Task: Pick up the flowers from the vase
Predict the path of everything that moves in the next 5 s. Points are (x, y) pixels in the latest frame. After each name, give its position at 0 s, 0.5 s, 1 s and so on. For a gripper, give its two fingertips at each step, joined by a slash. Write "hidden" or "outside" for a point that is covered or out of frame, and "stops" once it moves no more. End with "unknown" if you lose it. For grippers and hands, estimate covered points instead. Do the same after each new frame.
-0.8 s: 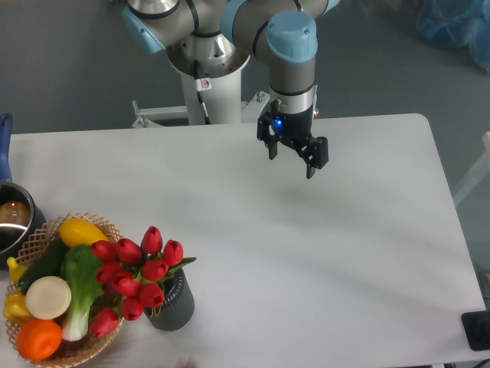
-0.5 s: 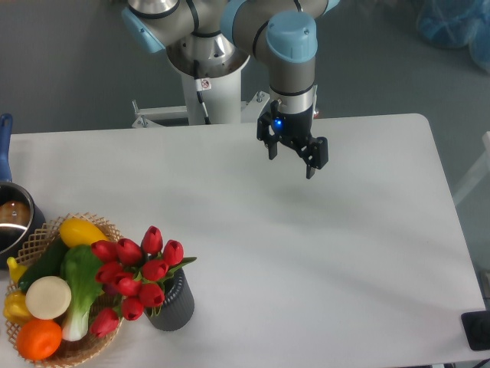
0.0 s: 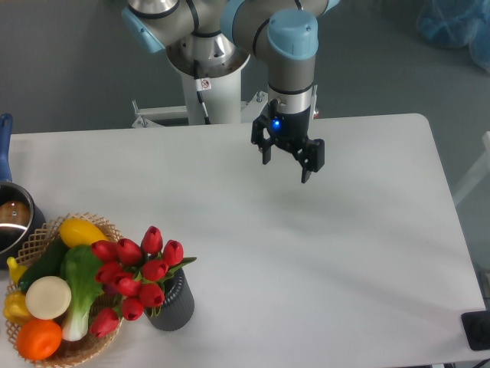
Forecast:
red tulip bouquet: (138, 277) (138, 277) (138, 277) (137, 277) (134, 277) (130, 275) (141, 273) (154, 261) (172, 246) (205, 234) (263, 243)
gripper: (304, 179)/(269, 162) (274, 201)/(235, 181) (211, 253)/(173, 222) (174, 277)/(138, 240) (163, 287)/(132, 251) (148, 274)/(145, 272) (153, 267)/(152, 266) (161, 254)/(159, 252) (173, 243)/(171, 241) (194, 229)/(190, 225) (270, 245)/(265, 243)

